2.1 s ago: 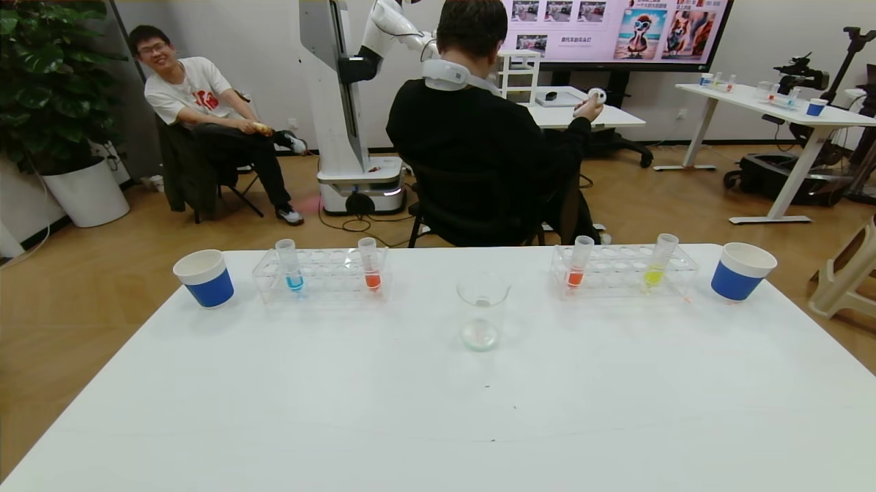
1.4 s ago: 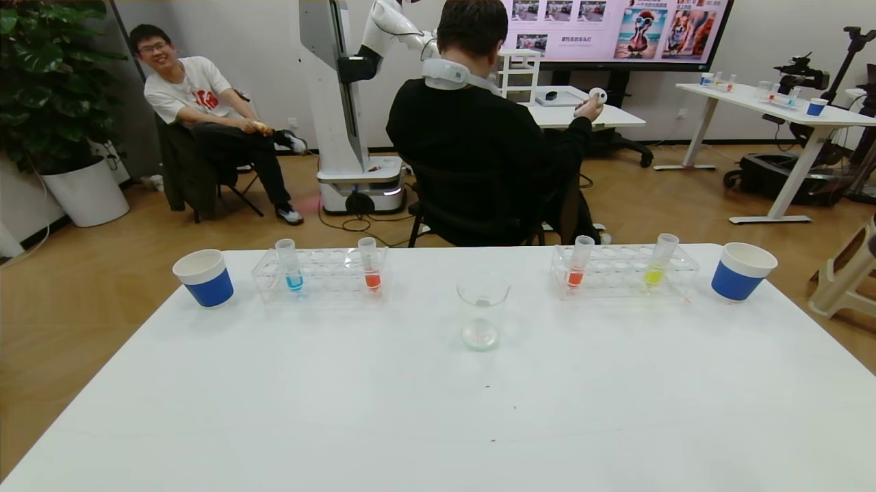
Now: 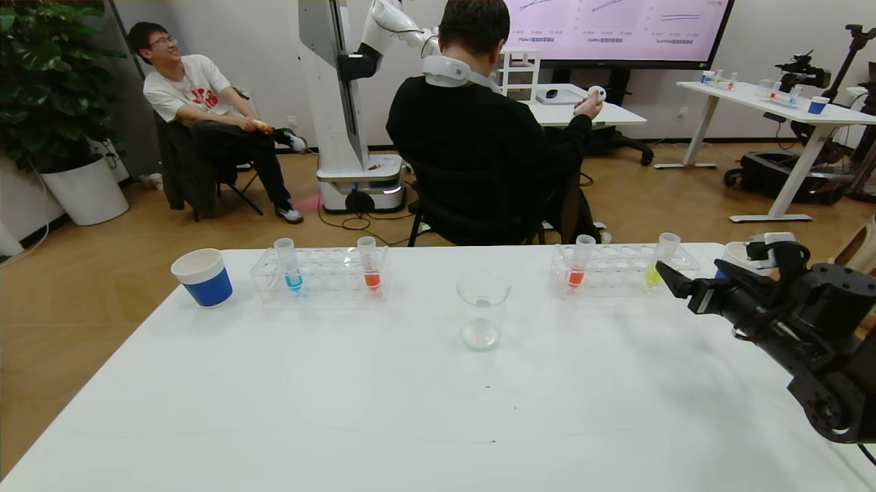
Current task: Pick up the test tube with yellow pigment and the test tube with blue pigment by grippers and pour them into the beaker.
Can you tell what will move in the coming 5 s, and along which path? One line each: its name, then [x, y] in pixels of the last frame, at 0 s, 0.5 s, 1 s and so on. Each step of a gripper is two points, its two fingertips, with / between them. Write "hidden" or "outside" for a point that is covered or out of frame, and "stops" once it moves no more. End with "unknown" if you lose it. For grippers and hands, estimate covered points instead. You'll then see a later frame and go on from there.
test tube with yellow pigment: [660, 262] [660, 262] [660, 262] [660, 261] [671, 242] [681, 221] [627, 216] [574, 211] [531, 211] [518, 224] [504, 236]
right gripper: [657, 264]/[716, 261] [643, 241]/[699, 236] [634, 242]/[683, 237] [648, 239]/[678, 241] [659, 221]/[690, 224] [670, 200]/[702, 202] [612, 202]/[639, 194] [554, 204]/[576, 187] [508, 209]/[525, 186] [495, 225]/[509, 203] [482, 241]/[492, 219]

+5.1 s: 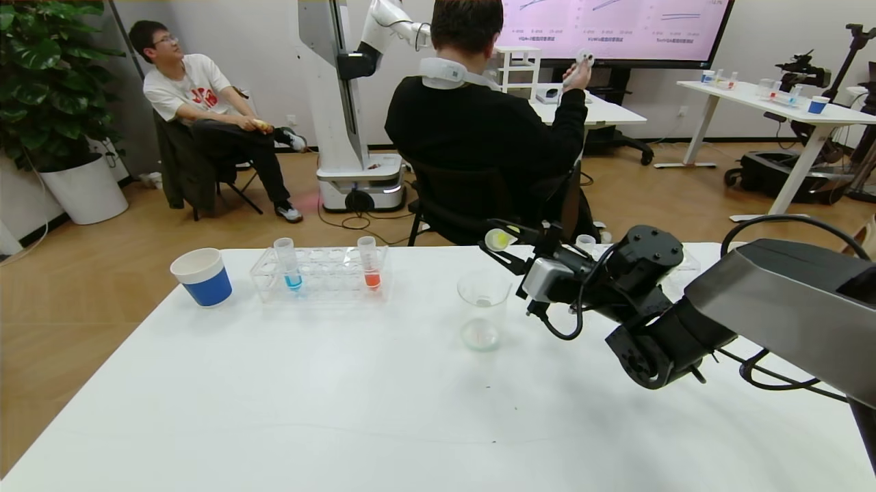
test tube with yellow pigment: [502, 238] [501, 230] [502, 233] [498, 237] [496, 238] [496, 239] [514, 224] [542, 200] [593, 214] [700, 202] [765, 198]
right gripper: [480, 243]/[490, 221] [479, 237]/[487, 217] [480, 242]/[486, 223] [476, 249]/[481, 229] [475, 251]/[479, 233] [473, 253]/[476, 237] [490, 228]/[501, 211] [516, 188]/[540, 172] [574, 193]/[607, 191] [683, 174]/[720, 165] [749, 170]/[787, 166]

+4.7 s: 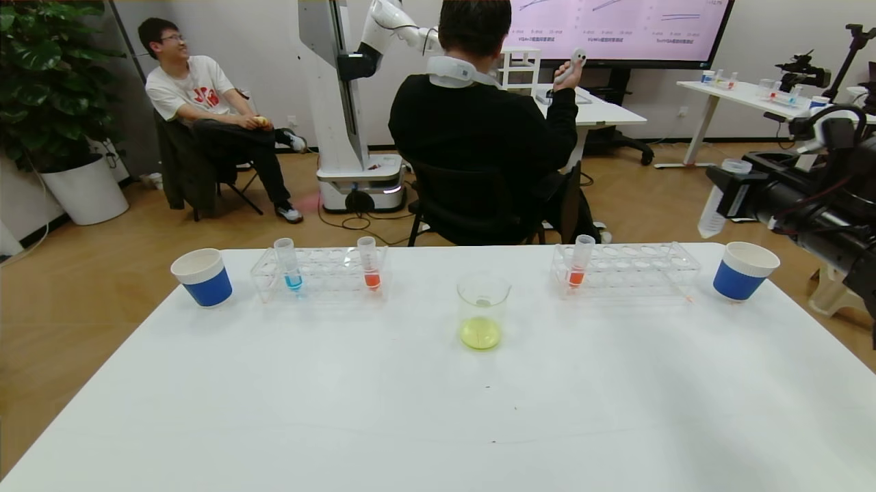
test tube with yellow pigment: [723, 198] [781, 200] [765, 232] [758, 252] [753, 268] stops
right gripper: [706, 169]/[743, 159] [766, 173]/[804, 172] [756, 208]/[788, 212] [740, 213]/[789, 217] [718, 212]/[784, 216] [669, 179]/[738, 176] [697, 126]/[771, 122] [772, 81]/[851, 82] outside outside outside

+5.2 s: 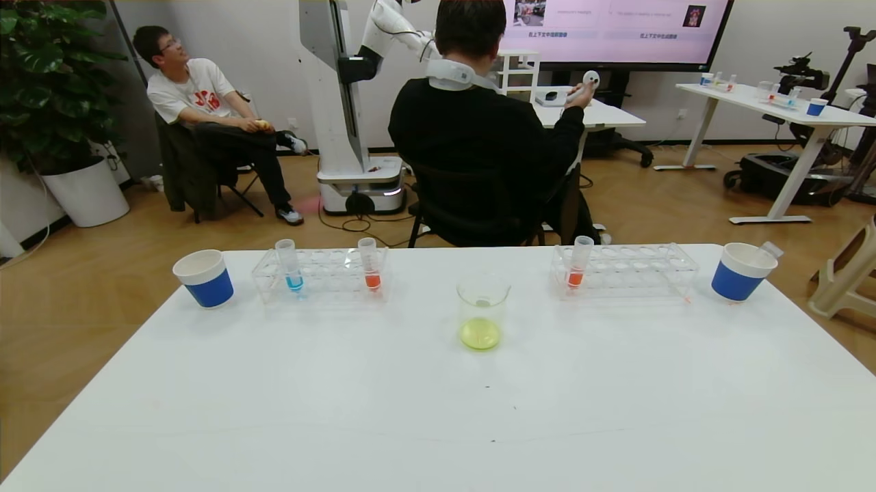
left gripper: outside outside outside outside outside [6, 254]/[90, 250] [89, 255]/[165, 253] [173, 255]/[240, 255] [246, 255]/[306, 256] [256, 249]/[315, 247] [266, 249]/[307, 247]

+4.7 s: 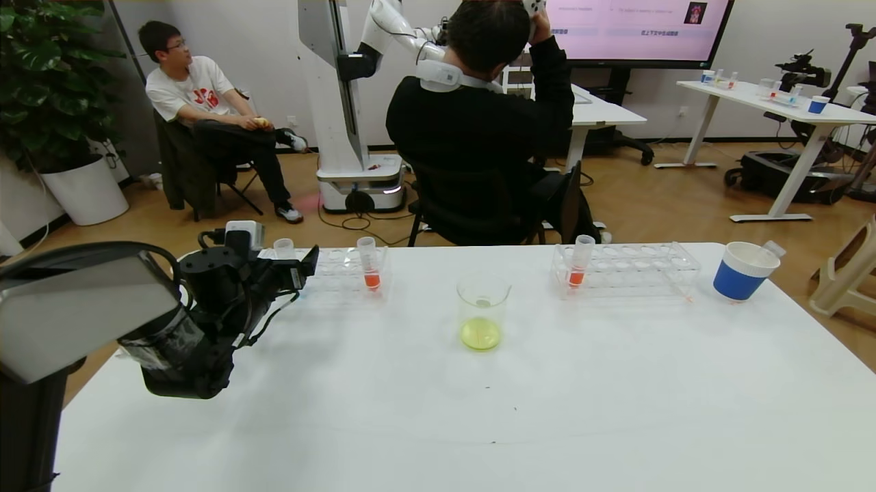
test tube with blue pigment: [290, 267] [289, 267] [286, 257] [275, 226] [323, 200] [392, 202] [457, 221] [470, 231] stops
left gripper: [260, 250]/[318, 247] [270, 249]/[298, 246] [269, 239]/[295, 236] [255, 209]/[282, 205] [304, 176]/[333, 178] [383, 179]/[406, 191] [462, 203]/[475, 226] [476, 217]/[484, 242] [491, 228]/[493, 251] stops

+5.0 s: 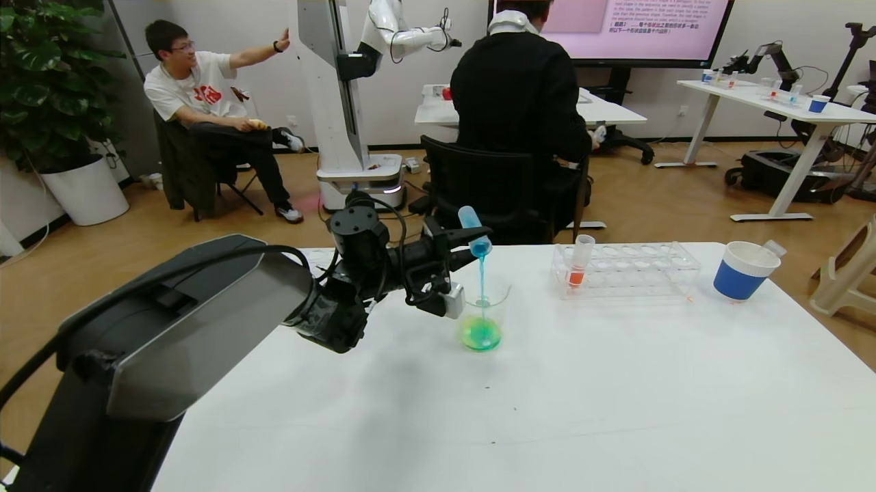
test tube with blue pigment: [475, 232] [471, 229] [467, 227] [468, 227] hidden hidden hidden hidden [178, 219] [188, 240] [197, 261]
left gripper: [490, 230]/[489, 249] [487, 232]/[484, 248] [485, 233]/[481, 247] [477, 221]/[480, 239] [442, 200]/[462, 216] [413, 191]/[437, 200] [383, 182]/[412, 183] [279, 188]/[307, 188] [174, 195]/[203, 192] [173, 218]/[202, 215] [180, 237]/[217, 234]

